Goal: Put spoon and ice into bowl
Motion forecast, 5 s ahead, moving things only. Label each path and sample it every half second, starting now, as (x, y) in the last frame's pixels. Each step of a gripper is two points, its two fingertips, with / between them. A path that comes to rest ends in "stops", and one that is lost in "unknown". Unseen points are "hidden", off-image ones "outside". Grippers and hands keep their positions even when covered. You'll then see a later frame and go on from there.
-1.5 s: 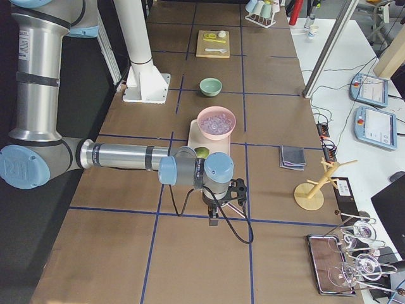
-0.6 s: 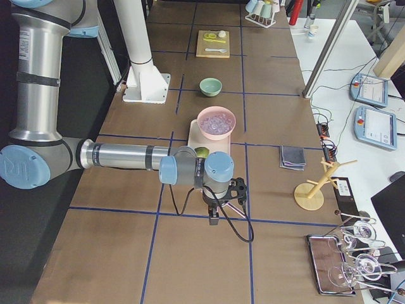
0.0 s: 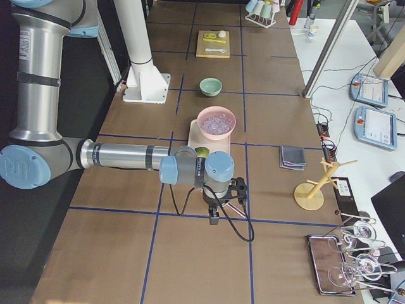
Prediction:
white spoon: (216, 50) (216, 50) (216, 50) (216, 50) (216, 50) (216, 50) (216, 50) (217, 49) (217, 49) (220, 53) (216, 62)
robot's left gripper: outside (235, 4)/(231, 8) (231, 22)/(229, 27) (223, 38)/(221, 44) (219, 46)/(217, 52) (218, 48)/(216, 53) (218, 50)/(217, 53) (218, 50)/(217, 51) (218, 50)/(218, 51) (221, 53)/(221, 54) (218, 67)/(217, 68)

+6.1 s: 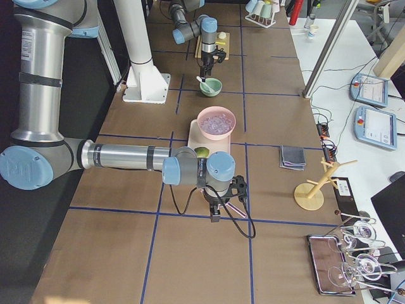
clear ice cube: (215, 127) (215, 127) (215, 127) hidden (215, 127) (215, 127) (215, 127) (215, 127) (215, 127) (215, 127) (215, 119)
robot's left gripper: (211, 76)/(206, 82) (213, 57)/(208, 63) (221, 34)/(218, 40) (228, 11)/(224, 17) outside/(223, 3) outside stops
robot's right gripper: (210, 195)/(213, 217) (211, 193)/(214, 215) (216, 187)/(221, 208) (226, 163)/(233, 182) (235, 132)/(241, 149) (230, 115)/(236, 129) (218, 114)/(224, 126) (211, 116)/(217, 127) (211, 120)/(216, 128) (212, 124)/(215, 128) (214, 122)/(215, 125)

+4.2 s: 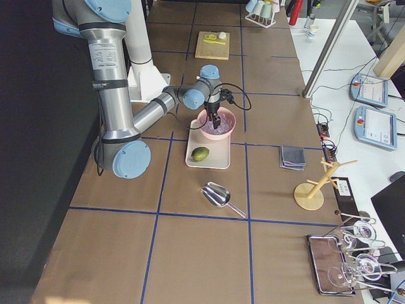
clear ice cube: (215, 127) (215, 127) (215, 112) (216, 96) (217, 81) (213, 86) (210, 89) stops
robot's right gripper: (211, 121)/(215, 128) (212, 126)/(214, 128) (217, 116)/(218, 118) (221, 90)/(221, 92) (218, 79)/(217, 81) (213, 85)/(213, 87) (211, 87)/(210, 90) (214, 81)/(212, 88) (227, 77)/(225, 87) (237, 99)/(239, 110) (239, 138)/(246, 153)

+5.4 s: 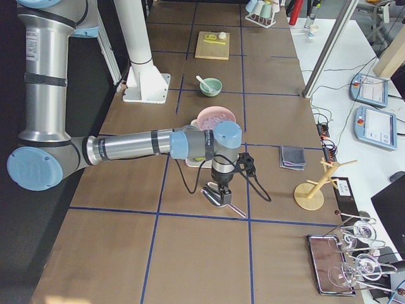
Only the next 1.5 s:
robot's right gripper: (217, 181)/(224, 201) (201, 193)/(204, 214) stops

